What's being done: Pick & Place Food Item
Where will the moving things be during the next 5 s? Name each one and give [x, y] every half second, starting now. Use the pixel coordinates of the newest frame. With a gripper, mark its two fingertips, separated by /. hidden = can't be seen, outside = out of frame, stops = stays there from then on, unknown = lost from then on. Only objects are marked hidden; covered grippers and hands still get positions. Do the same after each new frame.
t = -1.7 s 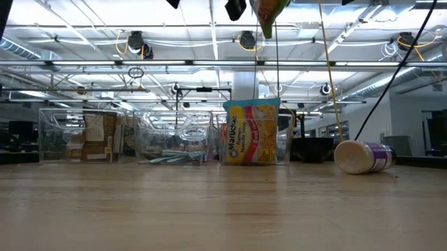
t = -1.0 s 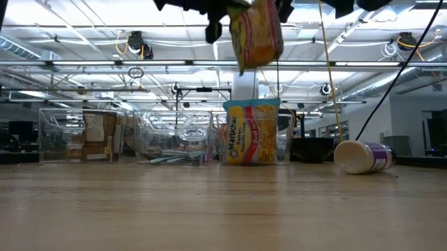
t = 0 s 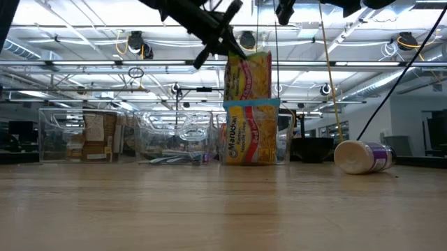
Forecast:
green-edged ramen packet: [248, 84] [250, 105] [251, 126] [253, 129] stops
robot's left gripper: [243, 52]/[243, 52] [246, 89]/[246, 89] [250, 103]/[250, 103] [244, 108]/[248, 104] [237, 100]/[247, 86] [230, 25]/[233, 5] outside outside outside outside outside
robot's right gripper: outside outside outside/[263, 1] outside/[263, 1] outside outside outside outside outside [404, 31]/[379, 45] [423, 108]/[392, 115]

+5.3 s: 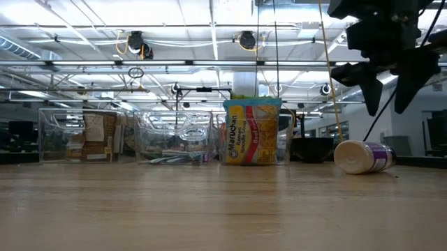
spice jar with purple label: [365, 157] [365, 157] [365, 157] [365, 157] [362, 156] [333, 98] [305, 27] hidden hidden hidden hidden
robot's right gripper: [398, 111]/[374, 114] [392, 111]/[379, 113] [409, 129]/[365, 129] [406, 157]/[364, 152] [396, 162]/[364, 158] [370, 131]/[351, 133] [321, 19]/[306, 34] outside/[291, 8] outside outside outside

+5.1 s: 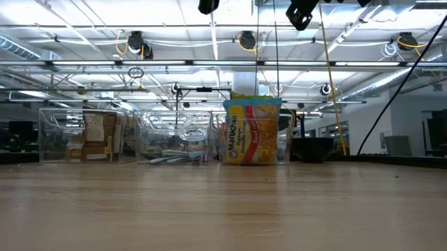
robot's left gripper: outside outside outside outside outside outside [263, 17]/outside [271, 17]/outside [274, 8]/outside [276, 2]/outside outside

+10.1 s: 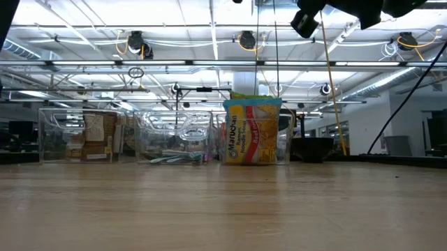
spice jar with purple label: hidden hidden hidden hidden [185, 7] [123, 33] [106, 70] [103, 90] [104, 112] [108, 129] [111, 136]
robot's left gripper: outside outside outside outside outside [119, 19]/[135, 11] [96, 56]/[116, 55] [91, 74]/[111, 75] [98, 97]/[118, 97] [99, 112]/[119, 113] [104, 121]/[124, 122]
robot's right gripper: outside outside outside outside outside outside outside outside/[274, 3] outside/[273, 1] outside/[271, 5] outside/[271, 6]

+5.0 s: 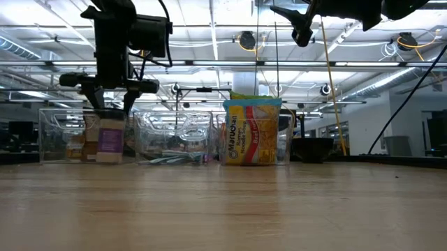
robot's left gripper: [104, 121]/[124, 122] [96, 121]/[127, 124] [107, 111]/[133, 113] [120, 79]/[136, 76] outside outside [107, 12]/[107, 10] [118, 43]/[118, 41] [120, 65]/[120, 64] stops
robot's right gripper: outside/[271, 6] outside/[271, 6] outside/[271, 7] outside/[270, 7] outside/[268, 7] outside/[282, 4] outside/[299, 16] [302, 7]/[302, 28] [312, 26]/[313, 45] [325, 64]/[330, 78] [329, 93]/[337, 102]

